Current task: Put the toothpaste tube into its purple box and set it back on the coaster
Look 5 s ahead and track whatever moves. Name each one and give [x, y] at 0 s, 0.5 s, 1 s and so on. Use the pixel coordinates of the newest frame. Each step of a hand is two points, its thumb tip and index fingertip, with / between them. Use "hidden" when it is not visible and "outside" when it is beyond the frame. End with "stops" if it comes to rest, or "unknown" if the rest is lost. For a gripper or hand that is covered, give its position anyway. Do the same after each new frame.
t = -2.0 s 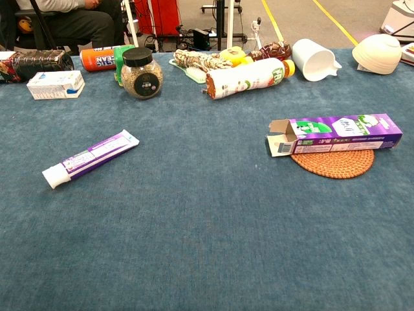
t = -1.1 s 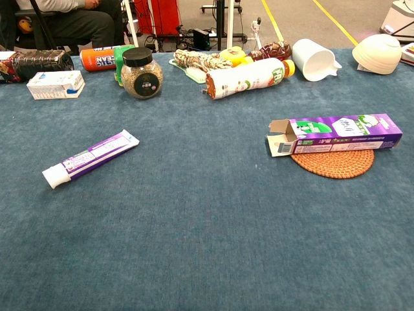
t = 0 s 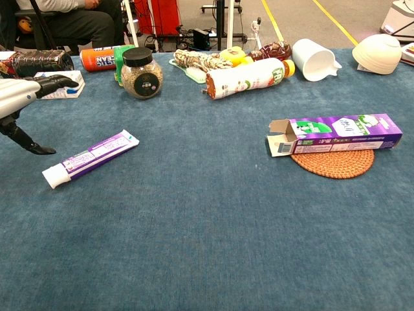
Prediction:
purple and white toothpaste tube: [91, 159] [98, 165] [106, 167] [110, 168] [110, 168] [110, 168] [107, 165] [89, 141] [27, 78] [1, 35] hidden
left robot hand: [54, 152]/[78, 85] [73, 173]/[109, 107] [95, 189]/[139, 123] [96, 181]/[148, 118] [94, 172]/[148, 118] [99, 174]/[139, 140] [98, 170]/[121, 151] [81, 148]/[95, 130] [23, 89]/[35, 67] outside outside
right robot hand: outside outside outside outside outside outside outside outside outside [379, 166]/[324, 93] [340, 150]/[299, 93]

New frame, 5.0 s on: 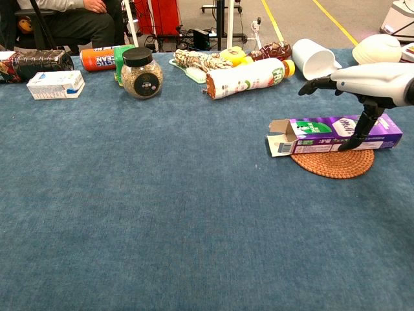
purple and white toothpaste tube: hidden hidden hidden [10, 58] [48, 75] [84, 84] [91, 80] [98, 80] [102, 73] [108, 70] [122, 77]
purple toothpaste box: [340, 135] [339, 134] [333, 131] [302, 123] [252, 109] [236, 96] [228, 97] [228, 95] [225, 95] [224, 99] [235, 94]
left robot hand: outside outside outside outside [47, 87]/[55, 65] [82, 96]/[90, 74] [87, 91]/[94, 69] [98, 92]/[104, 69] [102, 86]/[107, 63] [109, 83]/[113, 60] [121, 90]/[126, 66]
right robot hand: [340, 150]/[299, 93] [341, 148]/[310, 105] [328, 146]/[310, 114] [297, 139]/[281, 105] [249, 127]/[233, 90] [232, 114]/[217, 75] [224, 116]/[210, 76] [223, 115]/[211, 74] [220, 115]/[209, 73] [219, 118]/[210, 76] [228, 113]/[219, 72]

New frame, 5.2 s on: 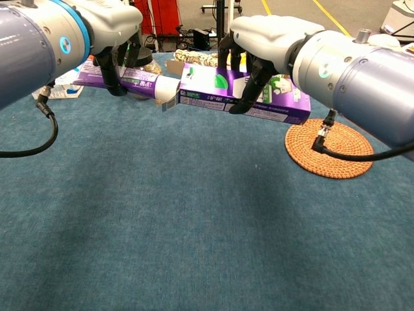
purple and white toothpaste tube: [127, 80] [134, 73] [145, 72] [161, 73] [176, 73] [173, 64] [187, 54] [206, 30] hidden hidden hidden
purple toothpaste box: [238, 92] [238, 92] [234, 90] [230, 90] [230, 88] [237, 79] [257, 70] [271, 55] [283, 41] [295, 29] [319, 82]
left robot hand: [125, 93]/[131, 69] [132, 87]/[135, 63] [141, 89]/[143, 63] [152, 87]/[155, 62] [159, 87]/[166, 62] [156, 82]/[154, 54] [125, 53]/[118, 16] outside outside outside outside
right robot hand: [230, 111]/[222, 70] [231, 110]/[222, 68] [227, 109]/[219, 67] [224, 110]/[215, 67] [222, 107]/[214, 65] [228, 98]/[222, 56] [248, 88]/[243, 47] [263, 71]/[261, 29] [274, 53]/[282, 17] [283, 36]/[304, 8] [310, 97]/[303, 60]

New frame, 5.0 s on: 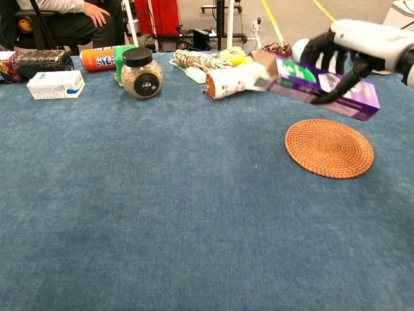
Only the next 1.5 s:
purple toothpaste box: [320, 86] [343, 111] [345, 128] [345, 128]
right robot hand: [312, 102]/[303, 64] [337, 125]/[318, 88] [357, 131]/[324, 74] [398, 104]/[364, 31]

